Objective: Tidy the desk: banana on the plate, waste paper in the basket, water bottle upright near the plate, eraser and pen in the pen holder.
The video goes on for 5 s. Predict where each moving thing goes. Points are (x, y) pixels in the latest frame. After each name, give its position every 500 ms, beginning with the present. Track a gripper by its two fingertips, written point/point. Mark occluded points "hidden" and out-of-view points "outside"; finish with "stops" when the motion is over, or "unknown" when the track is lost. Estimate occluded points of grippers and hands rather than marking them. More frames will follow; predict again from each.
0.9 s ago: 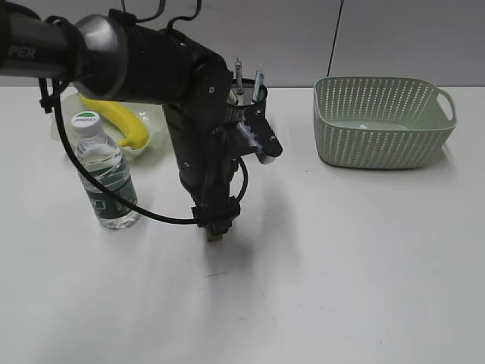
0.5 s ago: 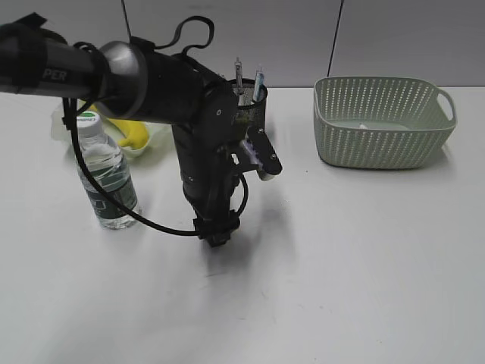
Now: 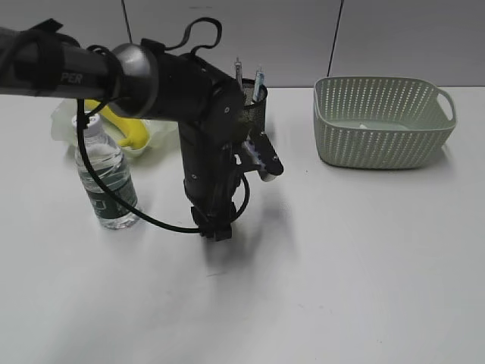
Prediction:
robot's left gripper: (209, 214)/(214, 230) (249, 76)/(259, 91) (232, 48)/(244, 60) (237, 69)/(248, 80) (233, 47)/(253, 64) outside outside outside outside stops

